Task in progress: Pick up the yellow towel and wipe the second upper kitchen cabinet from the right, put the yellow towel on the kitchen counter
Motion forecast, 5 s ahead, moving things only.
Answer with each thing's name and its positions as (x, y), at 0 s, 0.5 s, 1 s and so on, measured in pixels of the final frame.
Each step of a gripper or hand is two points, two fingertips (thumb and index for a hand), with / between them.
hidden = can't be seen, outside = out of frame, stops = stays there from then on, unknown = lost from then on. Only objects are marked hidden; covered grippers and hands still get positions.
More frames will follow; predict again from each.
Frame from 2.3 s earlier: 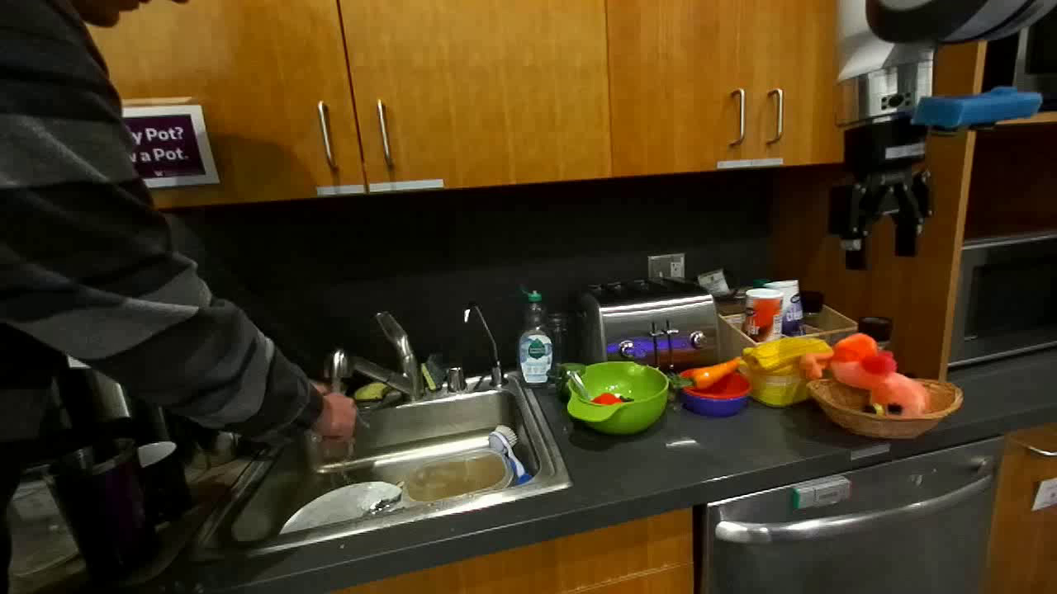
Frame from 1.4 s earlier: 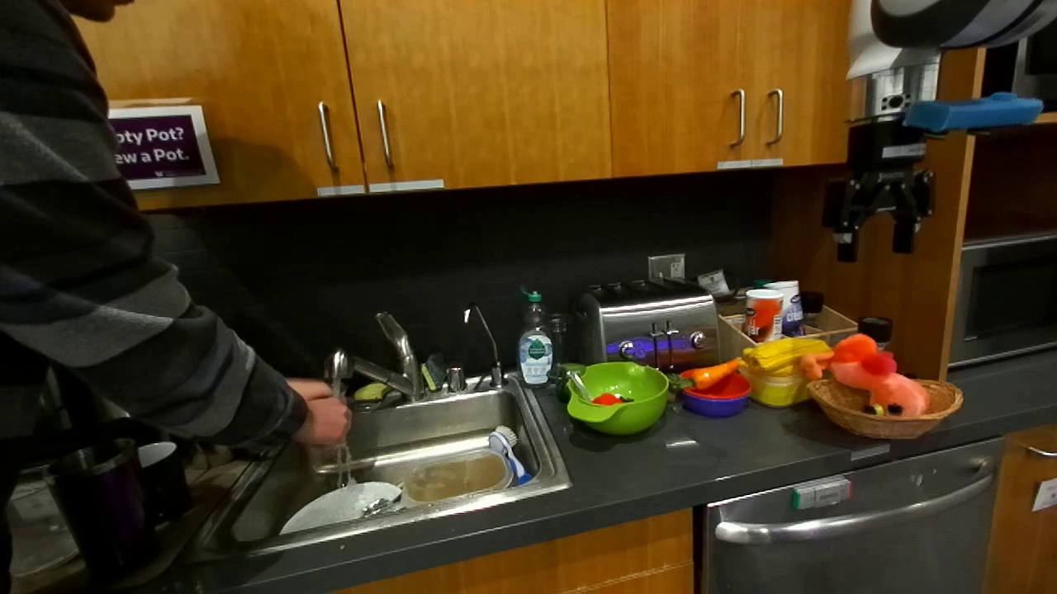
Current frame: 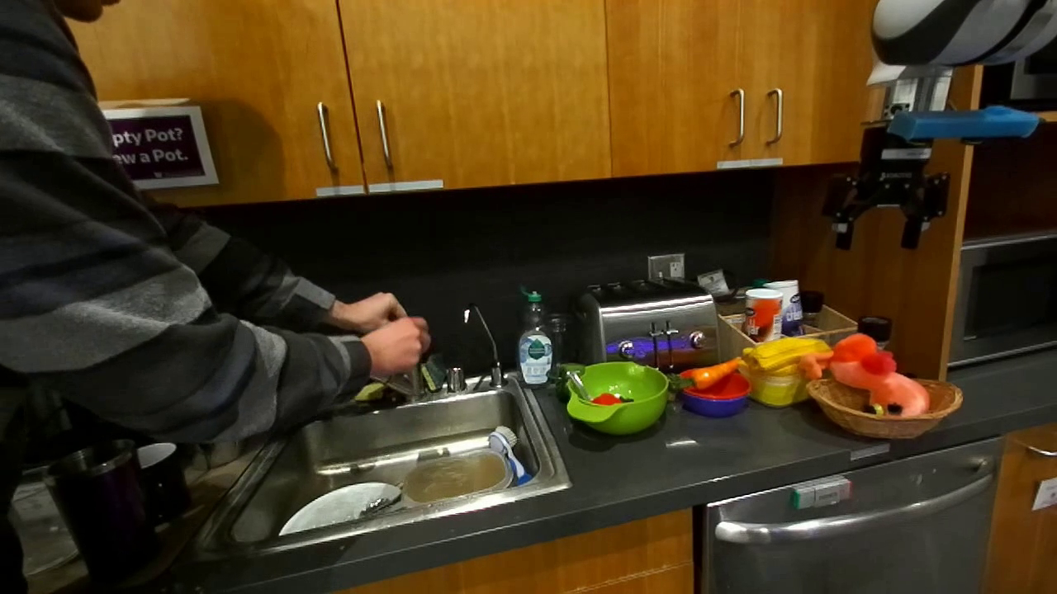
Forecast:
hand on the left: (393, 318)/(406, 315) (354, 305)/(372, 306) outside outside outside outside outside outside outside outside outside
hand on the right: (418, 330)/(428, 342) (405, 318)/(415, 334) (356, 332)/(365, 347) (314, 345)/(322, 358) outside outside outside outside outside outside outside
gripper: (905, 249)/(845, 251) (899, 239)/(838, 238) (896, 237)/(835, 224) (881, 266)/(821, 252) (855, 282)/(800, 269) (858, 300)/(803, 289) (859, 303)/(804, 291) (848, 327)/(793, 315) (825, 349)/(773, 337) (805, 346)/(756, 332) (809, 350)/(762, 334)

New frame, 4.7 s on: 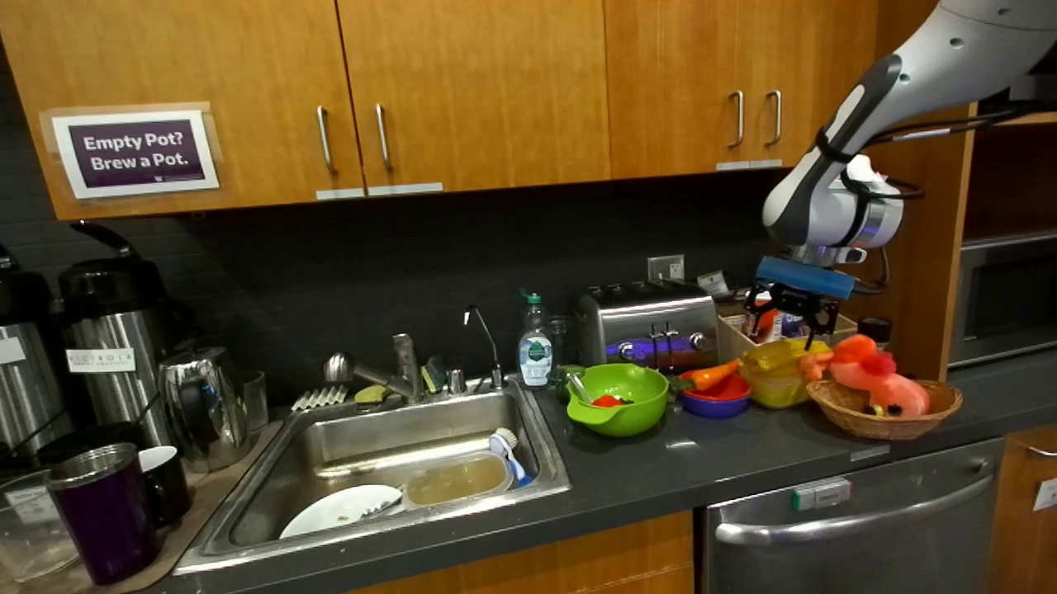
yellow knitted towel: (783, 363) (783, 363) (783, 363) (783, 363) (782, 364) (781, 365) (781, 365) (784, 356) (790, 340) (795, 321) (783, 261)
gripper: (805, 347)/(757, 332) (810, 350)/(763, 334) (807, 343)/(768, 329) (811, 343)/(771, 330) (816, 353)/(773, 339) (805, 358)/(783, 350) (796, 356)/(791, 355) (802, 340)/(797, 338) (813, 318)/(808, 316) (813, 280)/(808, 278) (792, 224)/(788, 221)

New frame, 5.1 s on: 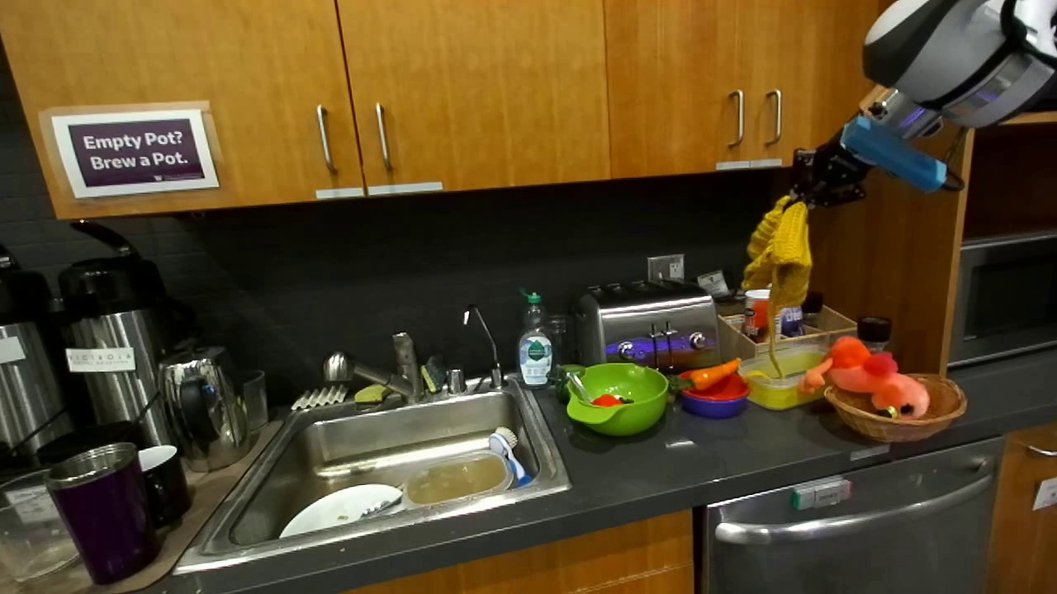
yellow knitted towel: (781, 252) (772, 184) (782, 116) (771, 84) (749, 71) (743, 67) (738, 64) (740, 65) (738, 72) (723, 60) (699, 64)
gripper: (790, 215)/(786, 213) (782, 140)/(779, 137) (797, 57)/(794, 54) (788, 17)/(785, 12) (765, 3)/outside outside outside outside (753, 5)/(750, 1) outside outside

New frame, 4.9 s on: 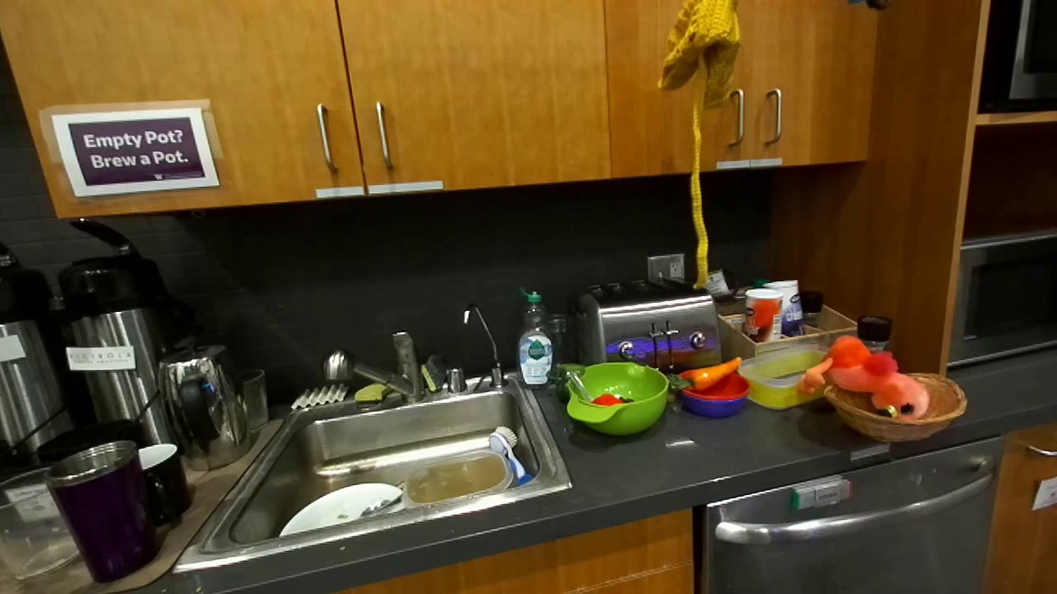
yellow knitted towel: (700, 61) (693, 84) (689, 87) (692, 68) (703, 51) (724, 38) (743, 31) (726, 36) (719, 38) stops
gripper: outside (701, 17)/(698, 13) (695, 24)/(692, 19) outside outside outside outside outside outside stops

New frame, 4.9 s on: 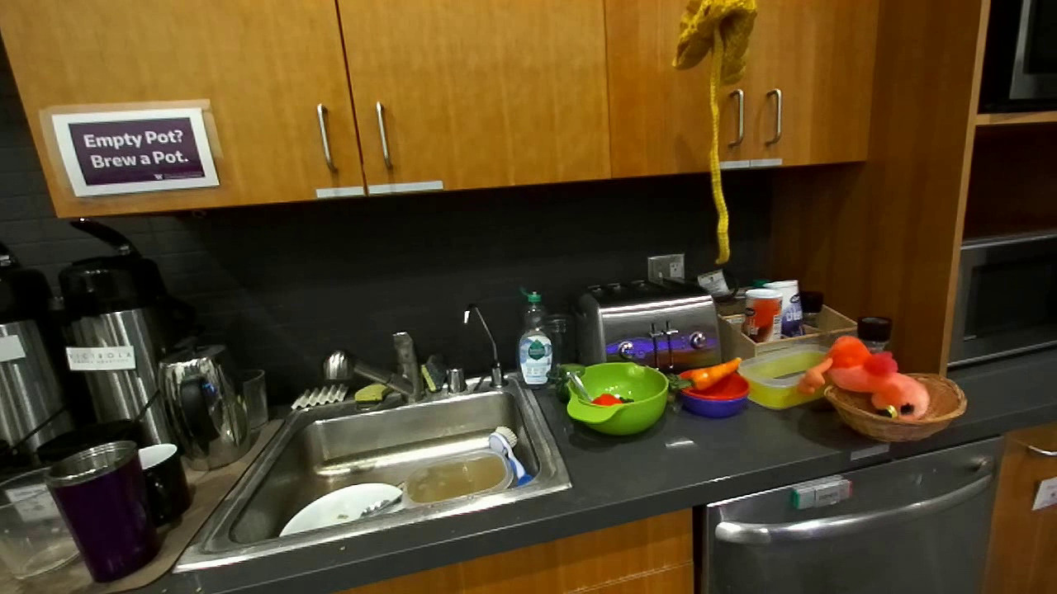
yellow knitted towel: (715, 40) (704, 43) (700, 45) (700, 45) (703, 43) (701, 35) (691, 35) (672, 52) (666, 60) (685, 42) (699, 29)
gripper: outside outside outside outside outside outside outside outside (648, 16)/(645, 14) outside outside

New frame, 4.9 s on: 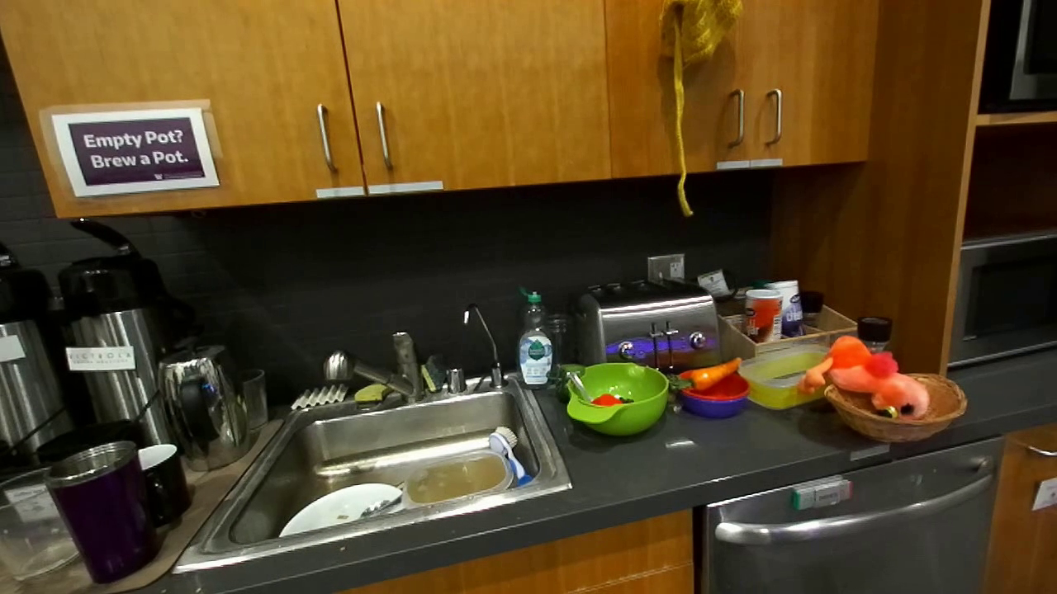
yellow knitted towel: (699, 28) (697, 32) (654, 68) (654, 71) (682, 47) (677, 53) (666, 60) (686, 40) (705, 29) (716, 44) (726, 75)
gripper: outside outside (644, 20)/(641, 17) (654, 16)/(651, 14) outside outside (658, 18)/(654, 15) outside outside outside (729, 22)/(725, 19)

